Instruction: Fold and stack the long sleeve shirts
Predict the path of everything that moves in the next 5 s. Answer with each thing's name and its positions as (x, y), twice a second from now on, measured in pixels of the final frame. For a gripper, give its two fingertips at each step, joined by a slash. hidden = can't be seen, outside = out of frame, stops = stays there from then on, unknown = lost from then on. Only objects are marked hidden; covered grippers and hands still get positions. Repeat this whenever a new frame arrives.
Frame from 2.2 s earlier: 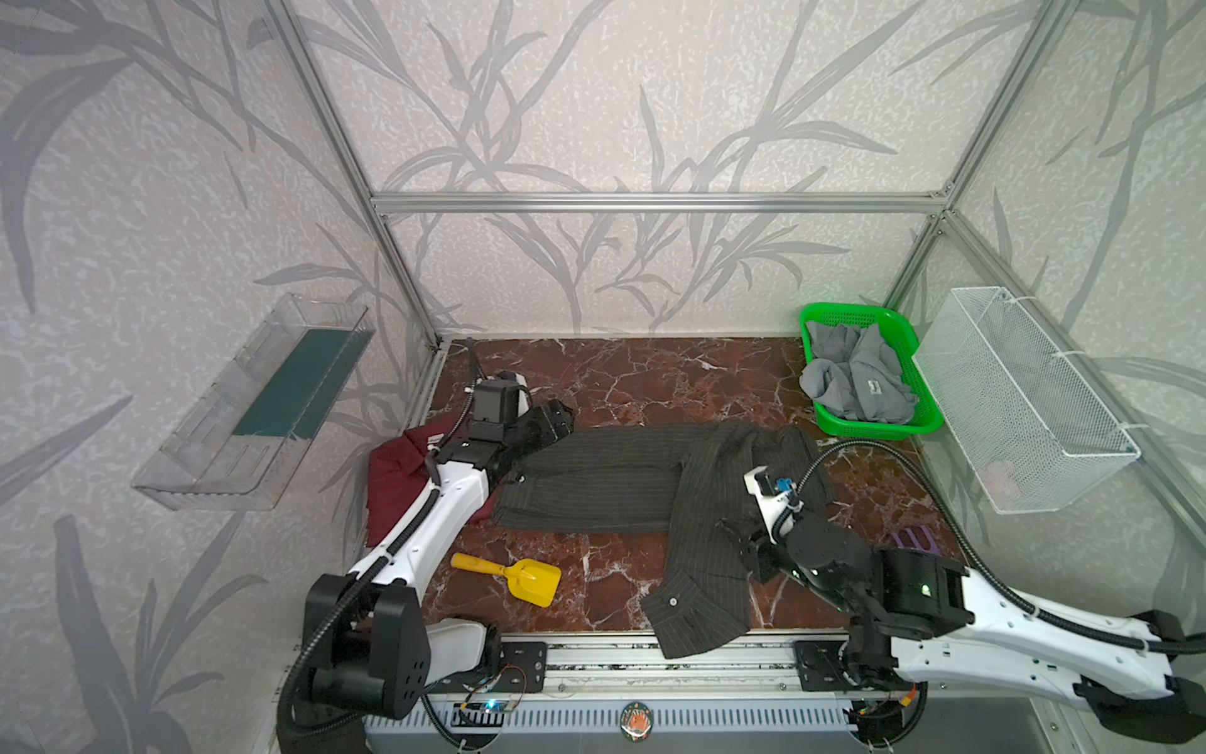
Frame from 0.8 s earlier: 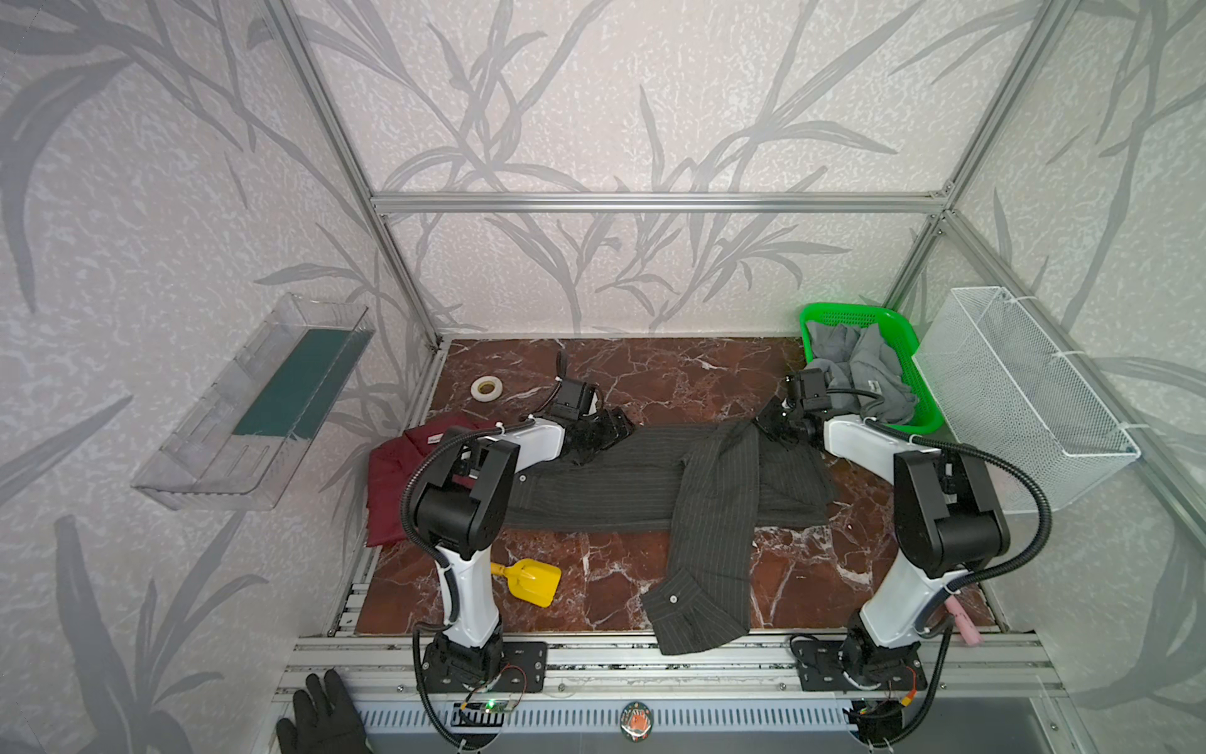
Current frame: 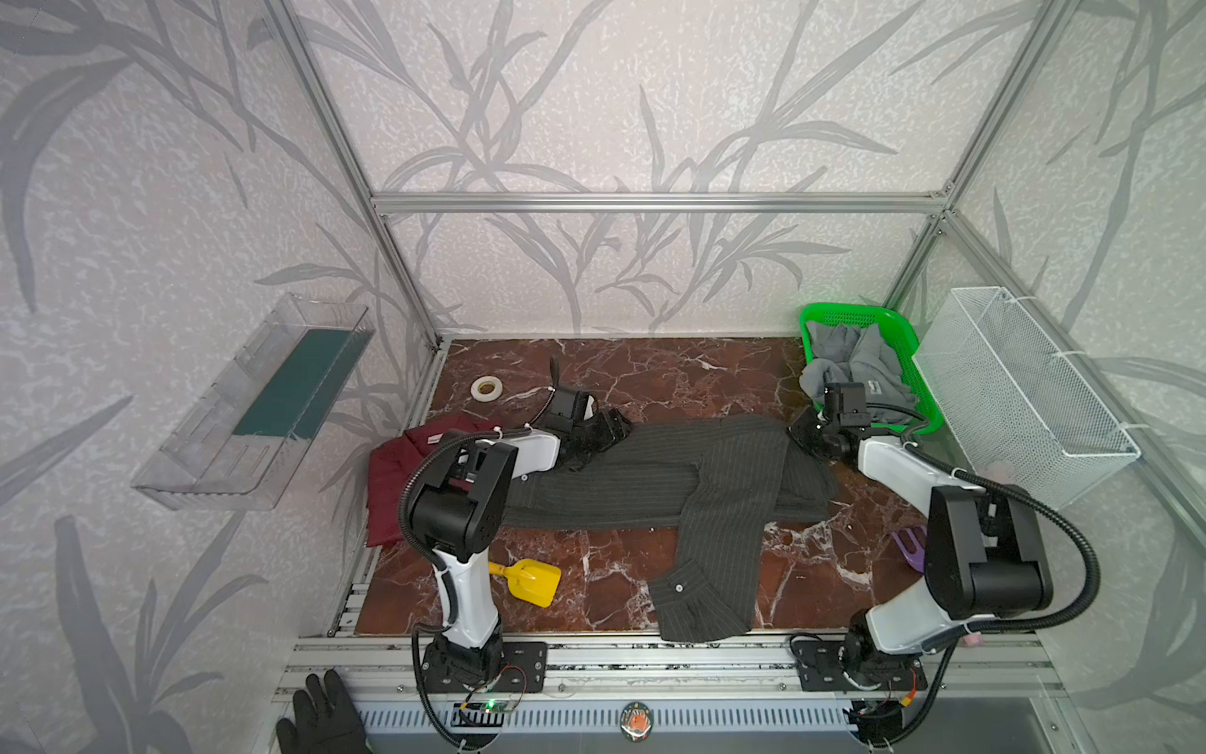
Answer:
dark gray pinstriped shirt: (684, 494) (684, 494) (684, 494) (684, 494) (680, 495) (676, 496) (674, 497) (673, 496) (670, 490) (663, 478) (654, 471)
left gripper: (626, 434)/(631, 426) (626, 434)/(631, 426) (622, 434)/(628, 426) (622, 434)/(627, 426) (613, 434)/(618, 426) (569, 423)/(573, 415) (532, 425)/(536, 418) (524, 438)/(528, 432) (522, 436)/(526, 430) (510, 437)/(514, 431) (503, 435)/(507, 430)
right gripper: (790, 430)/(793, 437) (791, 432)/(795, 439) (766, 424)/(772, 431) (764, 395)/(770, 407) (733, 461)/(742, 475) (707, 536)/(719, 551) (694, 577)/(706, 591) (700, 572)/(709, 582) (700, 532)/(707, 540) (642, 445)/(648, 451) (567, 392)/(573, 398)

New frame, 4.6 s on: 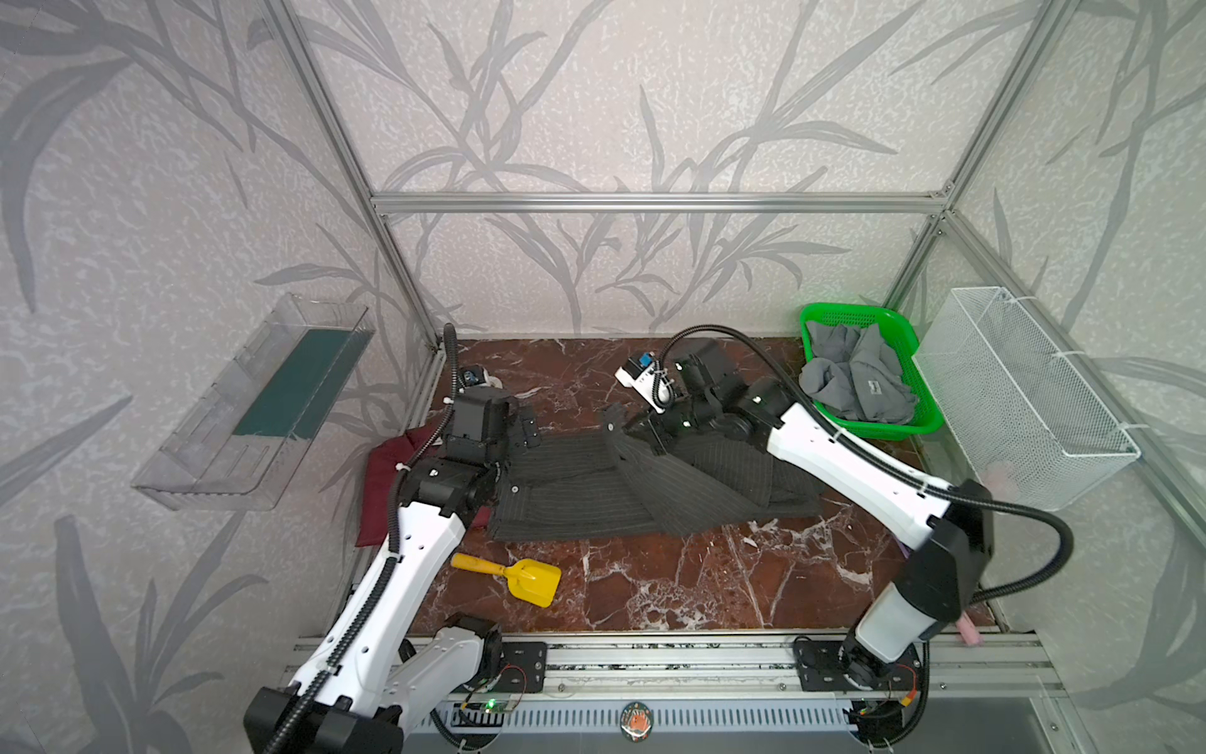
left gripper: (507, 437)/(511, 432) (503, 435)/(507, 430) (502, 436)/(506, 430) (510, 440)/(513, 433) (533, 453)/(536, 437) (556, 466)/(558, 441) (554, 466)/(555, 442) (552, 464)/(552, 441) (552, 454)/(549, 433) (567, 457)/(565, 441) (568, 461)/(566, 447)
right gripper: (627, 426)/(633, 432) (566, 402)/(572, 407) (563, 442)/(569, 447) (562, 452)/(568, 458) (564, 451)/(569, 457) (565, 451)/(571, 456) (565, 451)/(571, 456) (566, 451)/(572, 457) (572, 454)/(577, 459) stops

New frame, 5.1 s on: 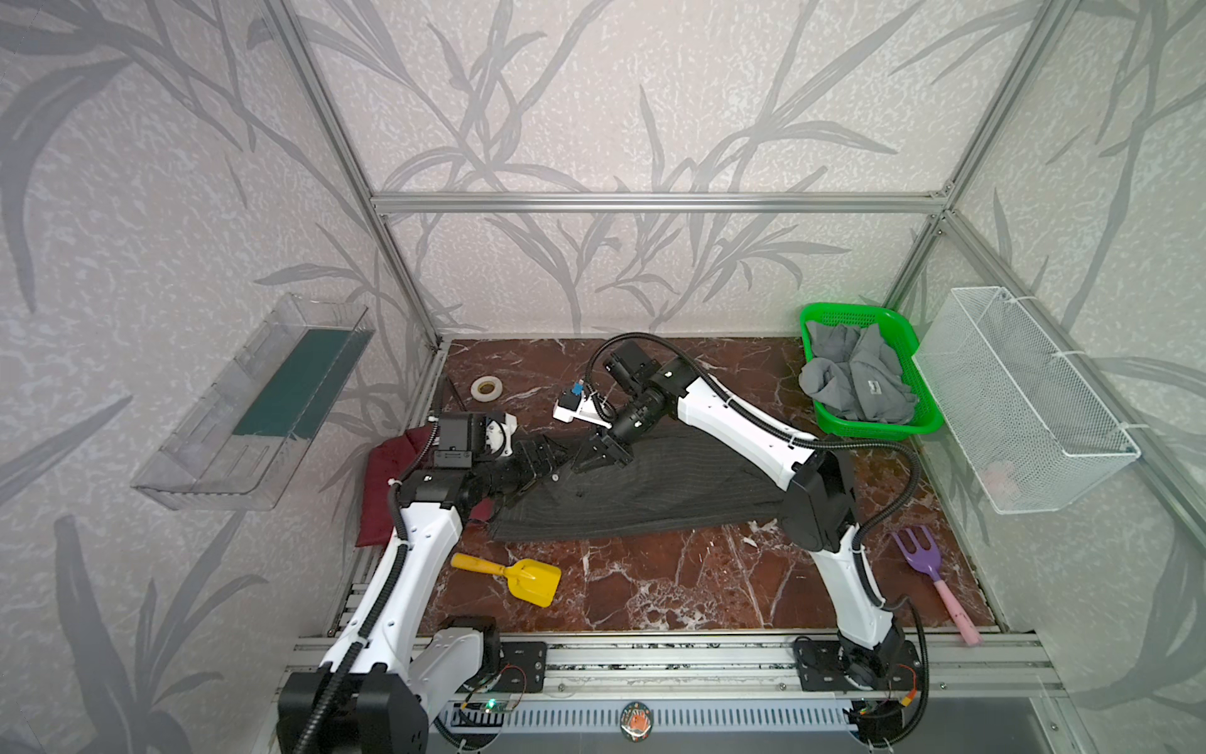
left gripper: (567, 462)/(565, 449) (561, 470)/(559, 456) (556, 473)/(554, 460) (539, 468)/(539, 455) (521, 463)/(525, 449) (513, 467)/(521, 451) (508, 469)/(519, 452) (499, 454)/(515, 436) (514, 468)/(534, 446) (526, 484)/(546, 464) (526, 484)/(546, 464)
right gripper: (573, 464)/(579, 469) (571, 468)/(577, 474) (571, 469)/(577, 475) (624, 429)/(631, 437) (686, 389)/(694, 401) (707, 405)/(717, 419) (721, 407)/(732, 423) (728, 418)/(739, 435) (742, 430)/(753, 445) (759, 436)/(770, 451) (776, 427)/(785, 442)

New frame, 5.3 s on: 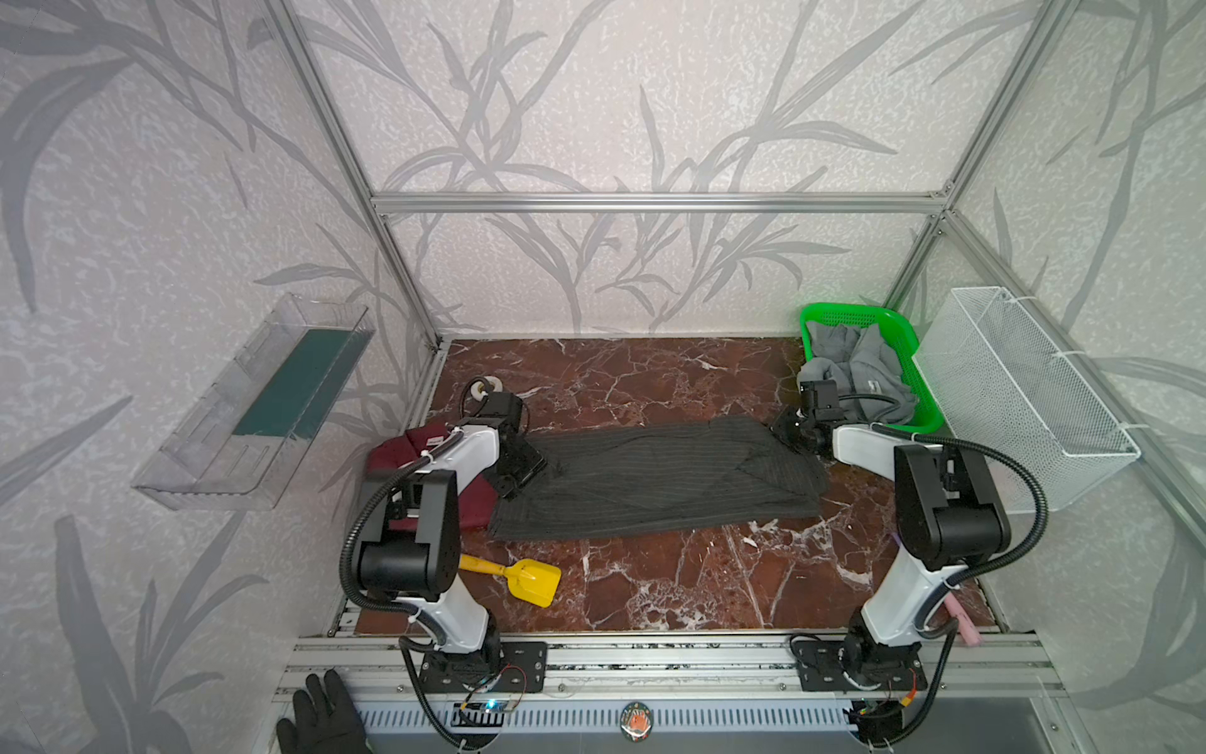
right gripper: (771, 428)/(780, 443) (767, 424)/(776, 437) (771, 428)/(780, 441) (769, 426)/(777, 438) (767, 433)/(775, 443) (767, 434)/(773, 442) (774, 431)/(779, 439) (778, 422)/(784, 429) (782, 426)/(790, 436) (762, 451)/(775, 463) (738, 447)/(753, 460)

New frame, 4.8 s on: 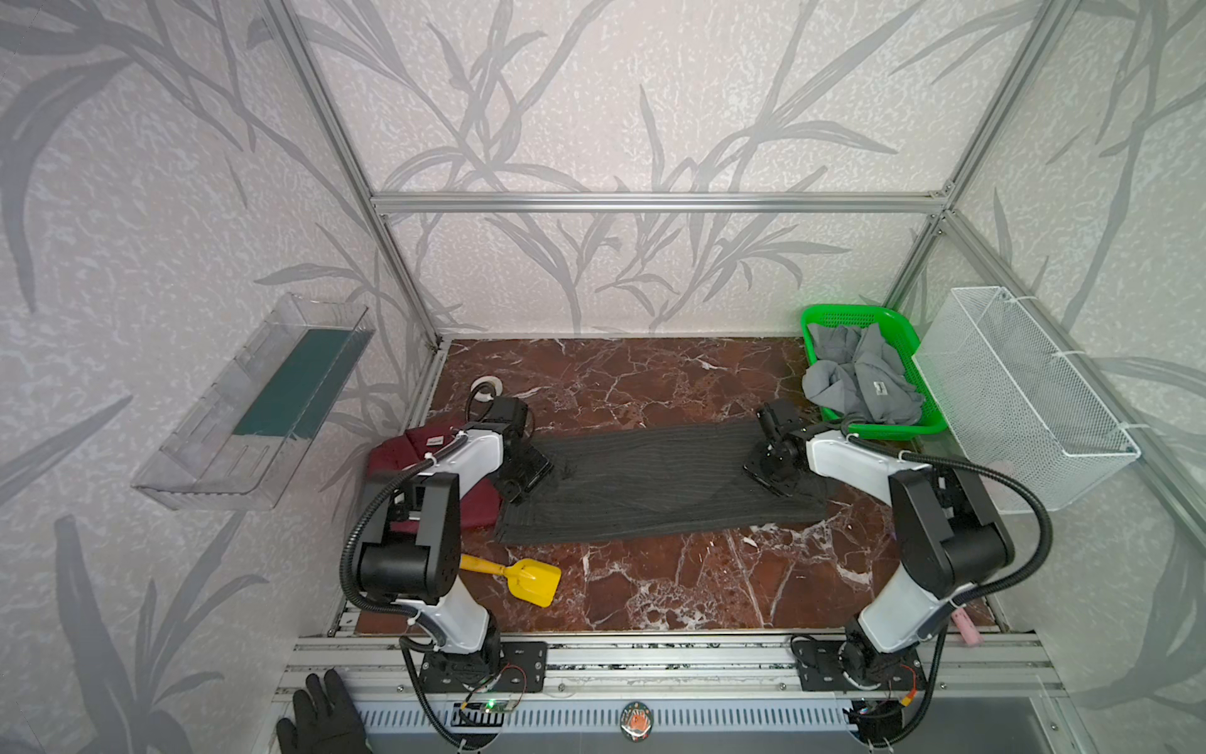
dark gray pinstriped shirt: (663, 479) (662, 454) (659, 449) (659, 449) (665, 451) (670, 453) (686, 467) (695, 475) (691, 471) (676, 460) (678, 466)
left gripper: (531, 488)/(552, 467) (547, 510)/(569, 487) (551, 499)/(572, 478) (550, 482)/(569, 463) (542, 479)/(561, 460) (533, 476)/(552, 457) (549, 480)/(568, 461) (579, 492)/(597, 474) (611, 510)/(627, 493) (646, 530)/(660, 513) (625, 558)/(637, 540)
right gripper: (744, 467)/(759, 481) (722, 416)/(737, 429) (705, 402)/(720, 415) (691, 407)/(706, 419) (680, 445)/(693, 458) (670, 483)/(680, 497) (710, 501)/(720, 517) (743, 485)/(754, 500) (733, 452)/(746, 466) (693, 418)/(705, 432) (702, 440)/(715, 453)

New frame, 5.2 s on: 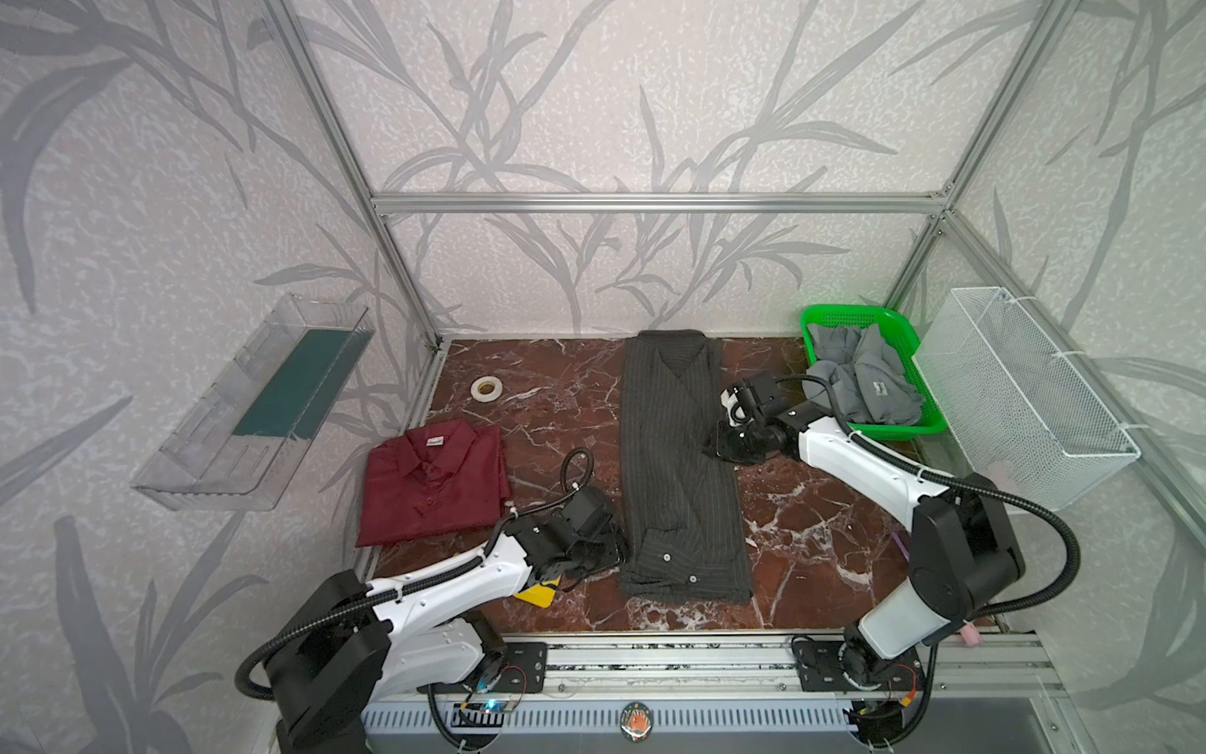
dark gray pinstriped shirt: (678, 467) (678, 467) (678, 467) (678, 467) (678, 467) (678, 467) (678, 467) (678, 465) (678, 458) (677, 443) (677, 428)
left gripper: (618, 567)/(629, 549) (627, 550)/(638, 532) (627, 564)/(637, 547) (623, 581)/(634, 564) (626, 593)/(637, 579) (634, 593)/(643, 584) (632, 592)/(639, 584) (637, 579)/(643, 573) (645, 553)/(649, 547) (639, 516)/(643, 511) (633, 479)/(637, 474)
right gripper: (705, 447)/(718, 460) (690, 503)/(703, 516) (703, 526)/(716, 539) (724, 544)/(734, 560) (739, 572)/(747, 588) (733, 582)/(739, 592) (735, 581)/(739, 589) (737, 564)/(741, 572) (740, 534)/(744, 542) (740, 499)/(743, 507) (739, 464)/(743, 471)

